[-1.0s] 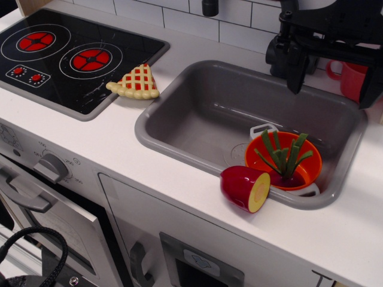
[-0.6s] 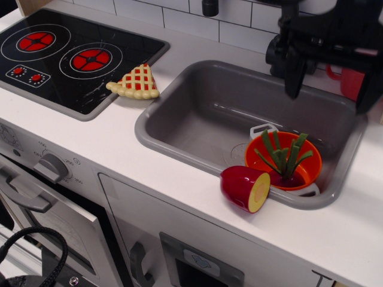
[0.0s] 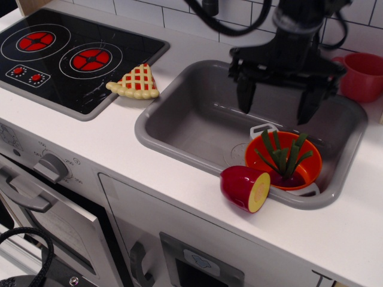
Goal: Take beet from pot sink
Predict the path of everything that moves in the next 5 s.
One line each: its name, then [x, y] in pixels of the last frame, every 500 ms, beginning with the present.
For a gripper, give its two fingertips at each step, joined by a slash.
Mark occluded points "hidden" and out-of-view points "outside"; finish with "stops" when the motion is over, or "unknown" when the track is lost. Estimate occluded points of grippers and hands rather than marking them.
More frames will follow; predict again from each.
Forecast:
purple toy beet with green leaves: [285, 166] [285, 166] [285, 167] [285, 167] [293, 153] [252, 120] [211, 87] [212, 108] [211, 119] [210, 129] [209, 131]
black robot gripper: [245, 112]/[302, 124] [254, 137]/[308, 148] [249, 152]/[304, 163] [270, 160]/[293, 165] [285, 138]/[300, 142] [243, 106]/[257, 108] [201, 74]/[214, 75] [203, 94]/[217, 96] [192, 95]/[220, 98] [178, 91]/[223, 95] [175, 90]/[223, 94]

